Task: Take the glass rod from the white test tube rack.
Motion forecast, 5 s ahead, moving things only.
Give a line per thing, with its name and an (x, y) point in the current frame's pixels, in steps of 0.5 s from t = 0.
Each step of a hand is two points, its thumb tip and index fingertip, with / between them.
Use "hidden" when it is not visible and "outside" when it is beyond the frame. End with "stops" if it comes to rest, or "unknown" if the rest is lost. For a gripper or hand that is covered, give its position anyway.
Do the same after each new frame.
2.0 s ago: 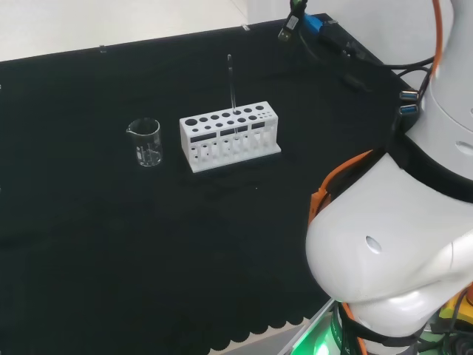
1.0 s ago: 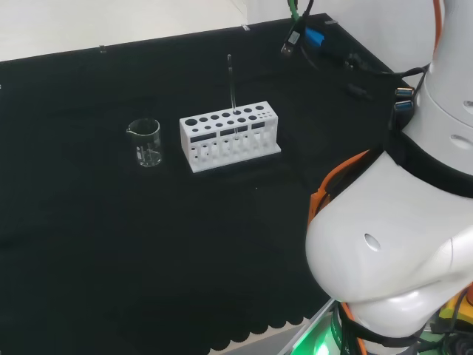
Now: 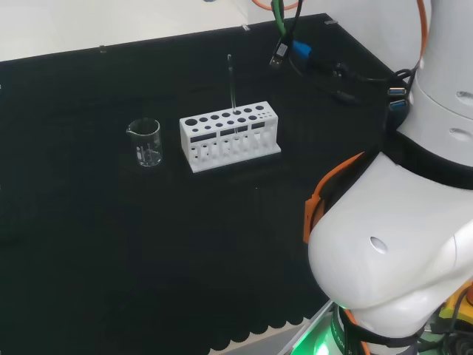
robot hand: outside (211, 16)/(216, 0) (216, 27)/(218, 3) (216, 39)/(218, 14) (215, 49)/(216, 26) (213, 56)/(216, 37) (212, 65)/(217, 49) (217, 71)/(218, 58) (225, 72)/(222, 62) (228, 70)/(225, 62) (233, 65)/(225, 63)

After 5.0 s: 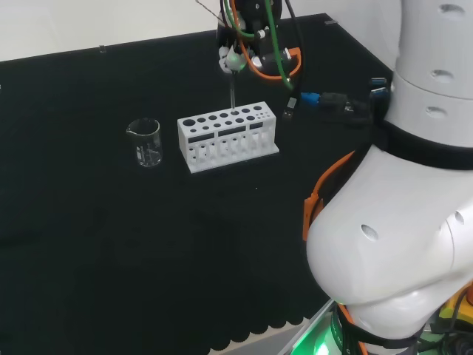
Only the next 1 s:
clear glass rod: (233, 94) (234, 78) (234, 57)
robot hand: (233, 65)/(225, 63) (234, 48)/(225, 46) (235, 25)/(226, 23)

